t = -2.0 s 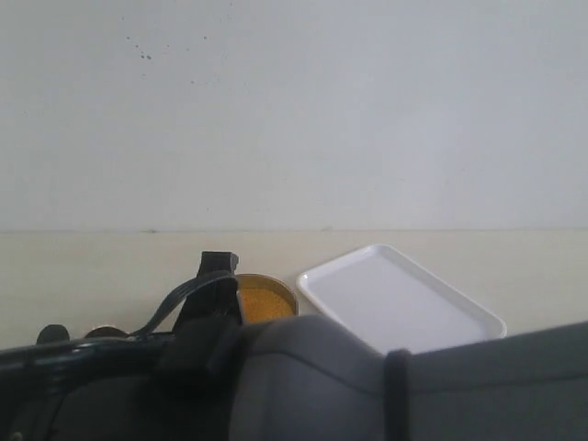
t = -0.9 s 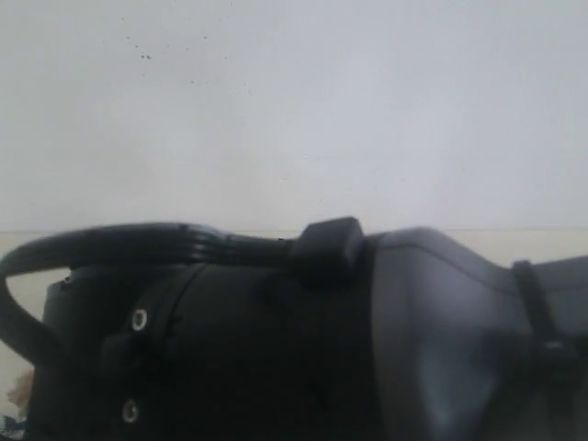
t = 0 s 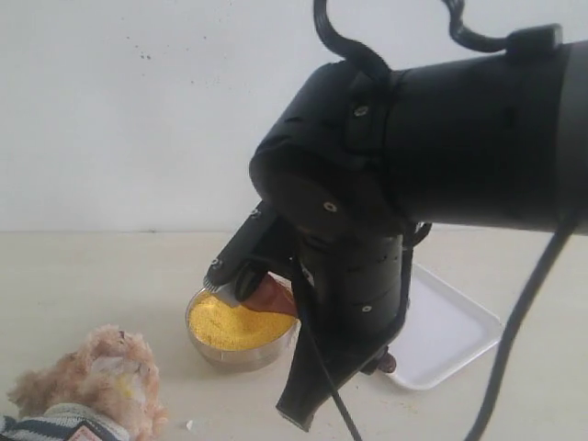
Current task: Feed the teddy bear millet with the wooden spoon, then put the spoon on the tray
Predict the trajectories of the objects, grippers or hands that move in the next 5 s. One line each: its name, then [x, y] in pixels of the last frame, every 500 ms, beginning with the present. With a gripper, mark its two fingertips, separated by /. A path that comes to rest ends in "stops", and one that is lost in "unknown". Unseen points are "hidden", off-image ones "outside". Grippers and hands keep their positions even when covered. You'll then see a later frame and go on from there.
wooden spoon: [314, 322] [279, 290] hidden hidden hidden [277, 328] hidden hidden hidden hidden hidden
black robot gripper: [353, 352]/[361, 341] [314, 309]/[321, 298] [305, 313]/[311, 303] [306, 324]/[312, 314] [307, 336]/[312, 325] [307, 343]/[313, 332] [303, 333]/[309, 323] [300, 323]/[305, 313] [303, 316]/[309, 306] [301, 316]/[307, 306] [307, 319]/[312, 309]

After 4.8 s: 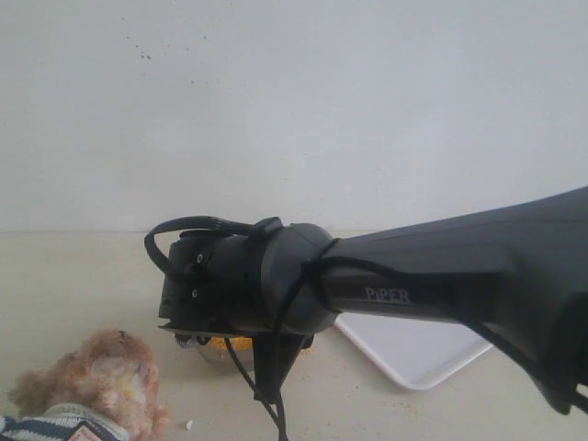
wooden spoon: hidden [287, 313] [283, 321] [277, 321] [274, 322] [281, 322] [274, 316] [268, 344] [286, 383] [266, 407] [231, 406]
black robot gripper: [301, 316]/[307, 306] [314, 324]/[320, 314] [311, 336]/[316, 326] [301, 339]/[307, 329] [295, 345]/[302, 335] [305, 354]/[314, 345] [307, 349]/[316, 340] [313, 387]/[325, 377] [344, 424]/[357, 414] [321, 438]/[334, 429] [278, 433]/[288, 422]

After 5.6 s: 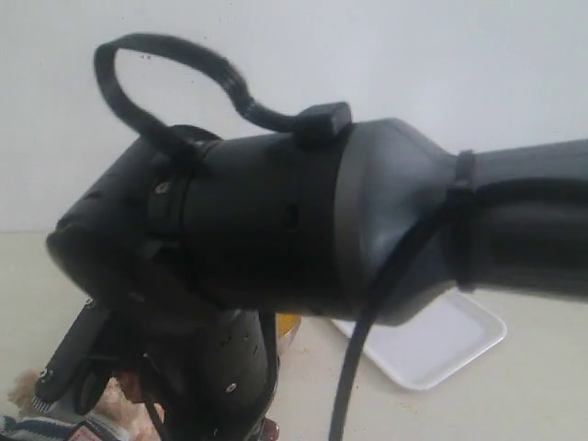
wooden spoon: [188, 404] [182, 379] hidden hidden hidden [170, 379] [180, 373] [191, 354] hidden [386, 303] [390, 283]
black robot gripper: [226, 427]/[233, 413] [228, 400]/[234, 386] [216, 393]/[222, 379] [214, 391]/[220, 377] [218, 392]/[224, 379] [222, 393]/[228, 380] [235, 386]/[241, 373] [248, 373]/[253, 360] [311, 394]/[321, 382] [413, 354]/[426, 347] [408, 331]/[421, 326]

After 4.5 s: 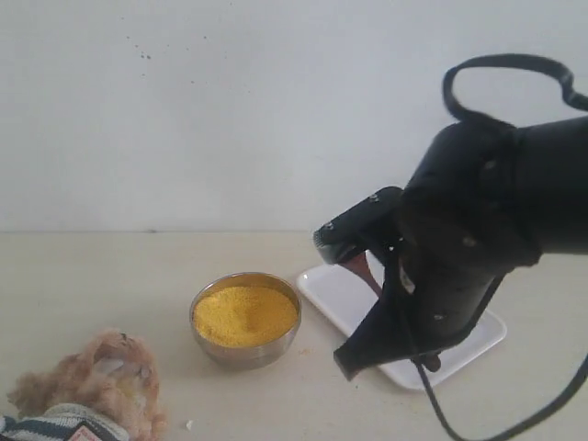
wooden spoon: [386, 303] [390, 283] [383, 286] [390, 300] [384, 299] [384, 309] [383, 313] stops
black robot gripper: [413, 354]/[426, 347] [408, 331]/[421, 326] [397, 331]/[409, 327] [400, 343]/[412, 340] [393, 342]/[405, 338] [393, 352]/[406, 349] [392, 350]/[408, 347] [400, 334]/[426, 334] [486, 327]/[518, 330] outside outside

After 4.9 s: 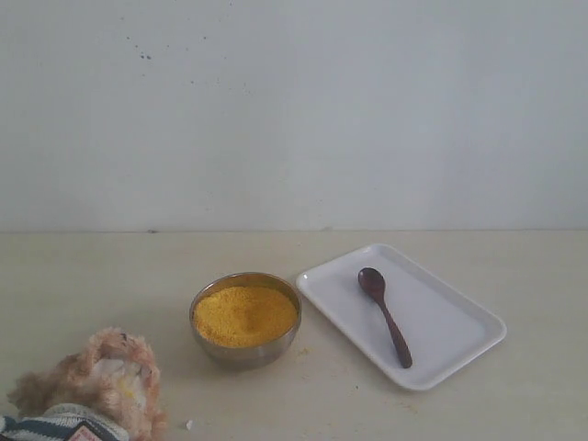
teddy bear in striped sweater: [90, 395] [90, 395] [90, 395] [90, 395] [86, 397] [79, 400] [72, 402] [69, 401] [66, 399] stops

